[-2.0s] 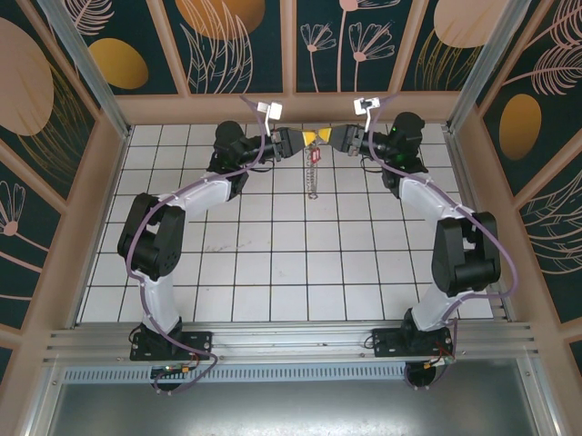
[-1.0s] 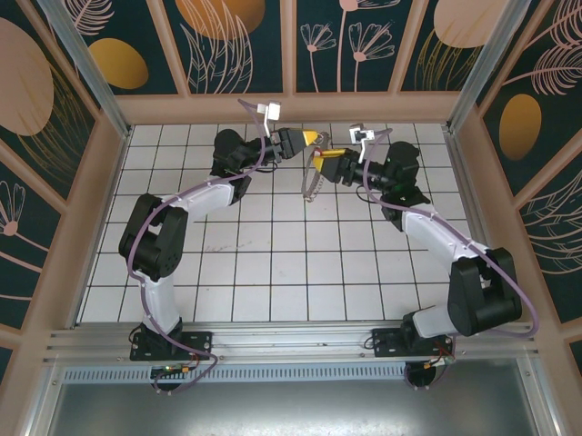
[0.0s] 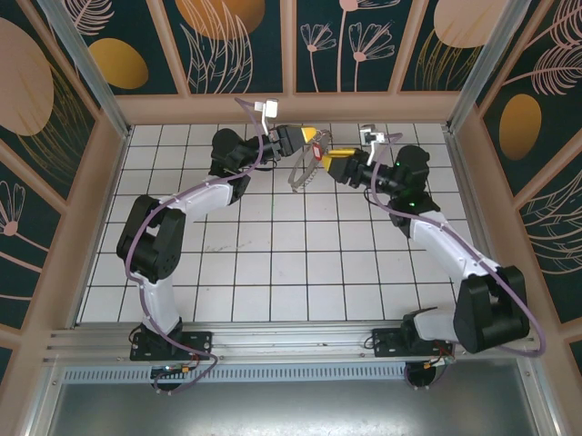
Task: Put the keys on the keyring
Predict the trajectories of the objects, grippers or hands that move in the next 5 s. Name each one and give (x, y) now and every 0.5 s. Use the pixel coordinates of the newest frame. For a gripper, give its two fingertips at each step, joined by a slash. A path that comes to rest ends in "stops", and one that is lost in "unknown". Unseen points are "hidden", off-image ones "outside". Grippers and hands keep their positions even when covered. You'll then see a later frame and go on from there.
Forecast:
robot's right gripper: (323, 158)/(329, 153) (317, 160)/(325, 154) (311, 155)/(315, 152) (310, 154)/(310, 154) (307, 155)/(307, 155) (318, 158)/(319, 158) (316, 162)/(316, 162) (318, 162)/(318, 162) (321, 163)/(322, 163) (321, 159)/(321, 159) (325, 158)/(325, 158)

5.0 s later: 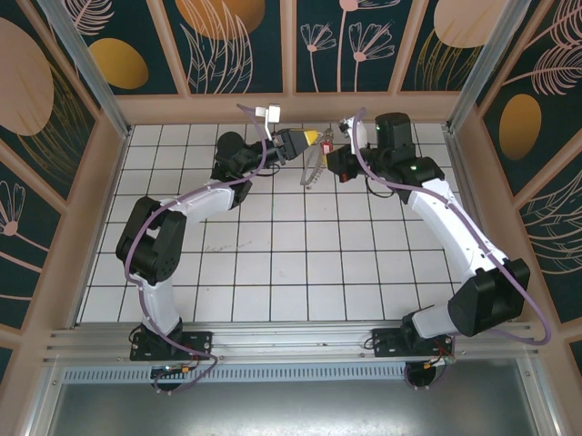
metal key holder with rings: (316, 161) (317, 173) (317, 172) (316, 169) (316, 166) (316, 166) (317, 166) (320, 165) (318, 165) (317, 164) (315, 171)
key with red tag: (326, 148) (331, 143) (328, 139) (329, 145) (329, 141) (329, 139) (329, 139) (331, 135) (330, 137) (329, 139) (328, 159)
robot's left gripper: (315, 133)/(315, 133) (316, 135)/(316, 135) (316, 135)/(316, 135) (316, 135)/(316, 135) (316, 135)/(316, 135) (316, 134)/(316, 135) (316, 135)/(316, 135) (315, 133)/(317, 135) (293, 126)/(302, 131) (272, 125)/(288, 129) (267, 126)/(284, 130)
robot's right gripper: (325, 158)/(325, 157) (331, 151)/(331, 151) (326, 147)/(326, 147) (329, 156)/(330, 156) (329, 149)/(330, 149) (327, 148)/(327, 148) (329, 149)/(329, 149) (331, 145)/(331, 145) (338, 142)/(338, 142) (332, 149)/(332, 149) (318, 143)/(318, 143)

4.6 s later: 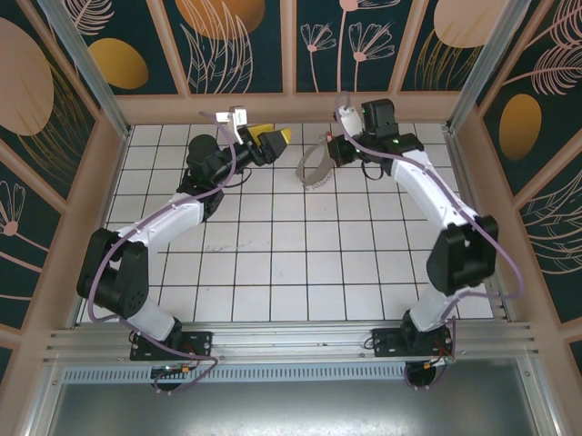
metal key holder with rings: (316, 164) (314, 173) (312, 182) (310, 191) (306, 196) stops
key with red tag: (329, 139) (327, 164) (326, 189) (324, 214) (304, 228) (296, 233) stops
robot's left gripper: (271, 126)/(287, 130) (267, 126)/(284, 130) (268, 130)/(284, 133) (269, 131)/(285, 134) (271, 131)/(286, 134) (272, 132)/(286, 135) (243, 142)/(266, 146) (172, 172)/(207, 169) (150, 205)/(184, 197) (156, 204)/(189, 200) (155, 196)/(187, 192)
robot's right gripper: (330, 147)/(330, 147) (318, 152)/(318, 152) (327, 205)/(327, 205) (322, 217)/(322, 217) (307, 228)/(311, 228) (306, 211)/(315, 208) (350, 178)/(373, 179) (397, 187)/(425, 200) (410, 193)/(440, 206) (402, 200)/(433, 208) (398, 192)/(429, 199)

